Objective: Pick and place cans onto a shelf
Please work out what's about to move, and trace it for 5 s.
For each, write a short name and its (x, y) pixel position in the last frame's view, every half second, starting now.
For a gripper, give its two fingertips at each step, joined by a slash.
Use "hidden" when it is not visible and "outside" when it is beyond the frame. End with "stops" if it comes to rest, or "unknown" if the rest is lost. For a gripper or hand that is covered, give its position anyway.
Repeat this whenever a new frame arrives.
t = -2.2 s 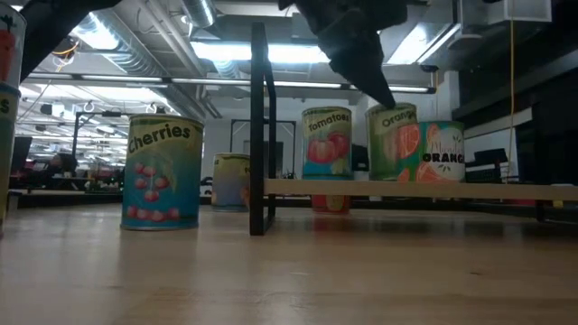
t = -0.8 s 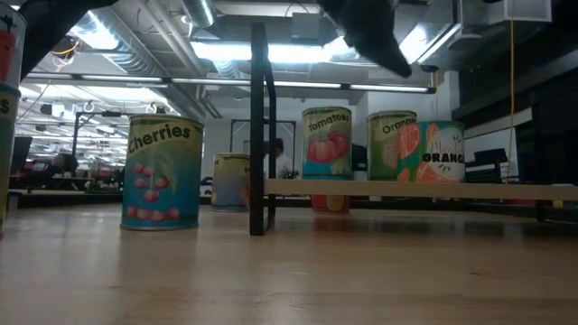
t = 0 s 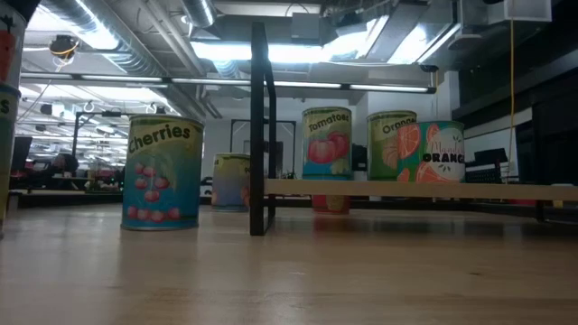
white and teal sliced carrots can: (9, 45) (9, 45) (9, 45) (9, 45) (9, 45) (9, 45) (9, 45) (9, 45) (9, 45) (23, 18) hidden

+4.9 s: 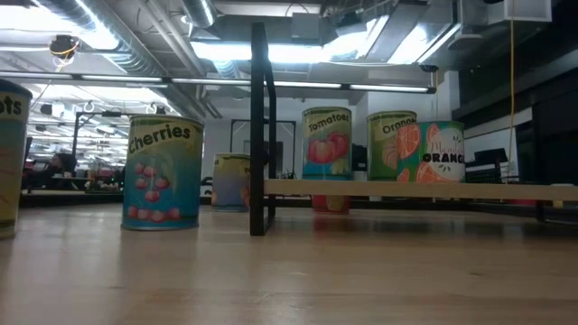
white and teal sliced carrots can: hidden hidden hidden (468, 13) (450, 33) (447, 36) (438, 45) (437, 46) (430, 56) (422, 66) (429, 71)
robot's left gripper: outside outside outside outside (449, 1)/(449, 1) (448, 1)/(448, 1) (440, 10)/(440, 10) (439, 11)/(439, 11) (438, 12)/(439, 11) (424, 28)/(425, 28) (423, 30)/(423, 30)
robot's right gripper: outside outside outside outside outside outside (427, 11)/(421, 16) (425, 10)/(410, 22) (438, 15)/(421, 26) (435, 46)/(417, 56) (431, 57)/(423, 62)

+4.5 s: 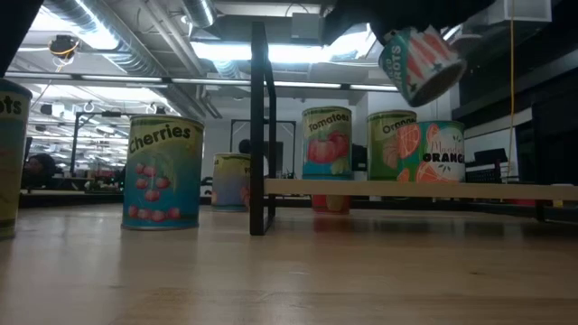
white and teal sliced carrots can: (422, 66) (429, 70) (436, 75) (459, 70) (533, 63) (546, 130) (516, 151) (513, 153) stops
robot's left gripper: (425, 27)/(425, 27) (423, 30)/(423, 30) (421, 31)/(426, 25) (424, 29)/(432, 17) stops
robot's right gripper: (436, 44)/(417, 54) (432, 57)/(422, 63) (429, 64)/(427, 65) (479, 54)/(477, 54) (574, 47)/(572, 48) outside (551, 147)/(547, 147) (557, 146)/(537, 147) (563, 130)/(531, 133) (528, 116)/(506, 120) (525, 158)/(509, 160)

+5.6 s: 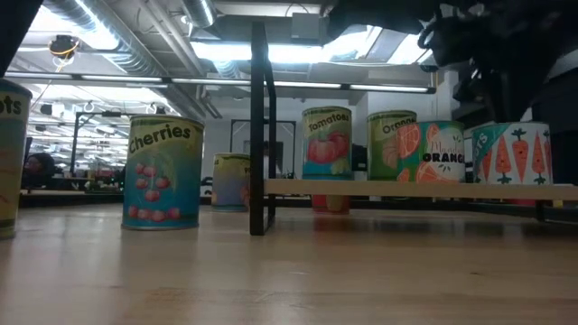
white and teal sliced carrots can: (512, 154) (512, 154) (512, 154) (512, 154) (518, 153) (530, 151) (531, 152) (518, 150) (517, 151) stops
robot's right gripper: (514, 139)/(505, 146) (507, 147)/(499, 153) (504, 146)/(496, 152) (497, 144)/(489, 150) (512, 160)/(502, 167) (508, 162)/(505, 164) (500, 160)/(498, 160) (482, 152)/(479, 152) (480, 149)/(472, 150) (481, 150)/(468, 151) (489, 155)/(476, 156)

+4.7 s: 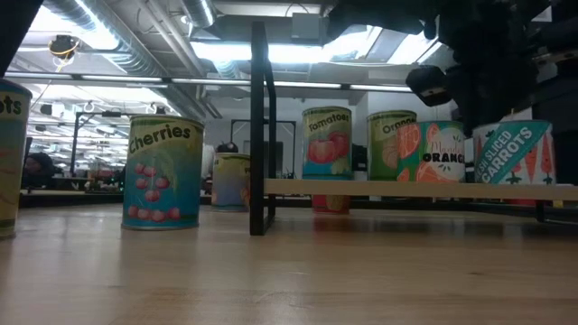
robot's left gripper: (423, 30)/(432, 19) (423, 30)/(432, 19) (423, 30)/(432, 19) (423, 30)/(432, 19) (423, 30)/(432, 19) (423, 30)/(432, 19) (423, 30)/(432, 19) (424, 27)/(433, 16) outside outside outside
robot's right gripper: (478, 151)/(465, 152) (489, 155)/(476, 156) (488, 154)/(477, 157) (483, 155)/(481, 155) (481, 150)/(478, 150) (483, 150)/(471, 151) (487, 147)/(471, 148) (505, 44)/(489, 51) (533, 27)/(516, 35) (531, 58)/(514, 65) (528, 57)/(512, 65)

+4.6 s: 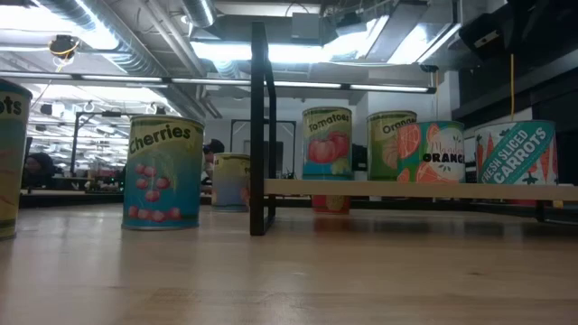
tall yellow-green carrots can: (11, 157) (11, 157) (11, 157) (11, 157) (11, 157) (11, 157) (11, 157) (11, 157) (10, 157) (10, 156) (25, 124)
robot's left gripper: outside outside outside outside (57, 38)/(54, 30) outside outside outside outside outside outside

